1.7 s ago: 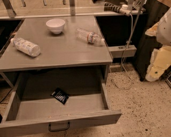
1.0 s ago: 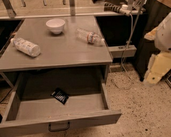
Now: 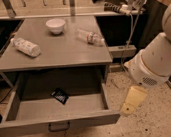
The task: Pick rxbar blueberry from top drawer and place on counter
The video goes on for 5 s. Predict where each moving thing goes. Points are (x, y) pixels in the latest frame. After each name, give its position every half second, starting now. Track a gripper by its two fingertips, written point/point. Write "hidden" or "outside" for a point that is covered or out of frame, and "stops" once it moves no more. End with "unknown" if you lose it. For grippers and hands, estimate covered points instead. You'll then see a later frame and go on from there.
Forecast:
robot gripper with yellow fingers: (123, 114)/(125, 64) (109, 118)/(112, 70) (94, 120)/(97, 74) (94, 121)/(97, 75) (89, 120)/(93, 79) (84, 120)/(89, 84) (79, 120)/(84, 85) (71, 118)/(77, 85) (68, 116)/(73, 83) (65, 114)/(70, 83) (60, 108)/(66, 80)

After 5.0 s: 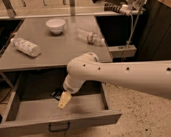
dark blue rxbar snack bar: (60, 96) (60, 96) (60, 96) (60, 96) (60, 96) (60, 96) (60, 96) (60, 96) (61, 95) (61, 95) (62, 92)
robot gripper with yellow fingers: (60, 108)/(66, 80) (59, 110)/(66, 82) (56, 111)/(63, 86) (53, 110)/(61, 86) (53, 110)/(61, 86) (54, 110)/(62, 88) (55, 108)/(62, 90) (57, 105)/(61, 93) (58, 102)/(61, 94) (58, 99)/(60, 94) (60, 96)/(62, 92)

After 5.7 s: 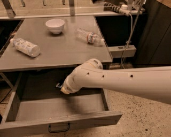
dark blue rxbar snack bar: (65, 87) (69, 84) (71, 83) (80, 83) (83, 77) (84, 68) (79, 59) (73, 54) (67, 50) (66, 51) (64, 52)
robot gripper with yellow fingers: (62, 91)/(64, 88) (66, 88)/(68, 85) (68, 87)/(70, 83) (77, 88)/(79, 84) (80, 82)/(81, 78) (80, 73)/(81, 69) (76, 63)/(78, 59) (71, 58)/(72, 54) (65, 52)/(67, 49) (63, 53)/(65, 50) (61, 55)/(63, 51)

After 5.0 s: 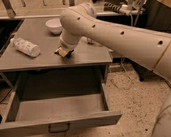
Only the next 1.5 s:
robot gripper with yellow fingers: (61, 55)/(63, 51) (62, 55)/(64, 51) (61, 57)/(65, 49) (57, 62)/(65, 42)

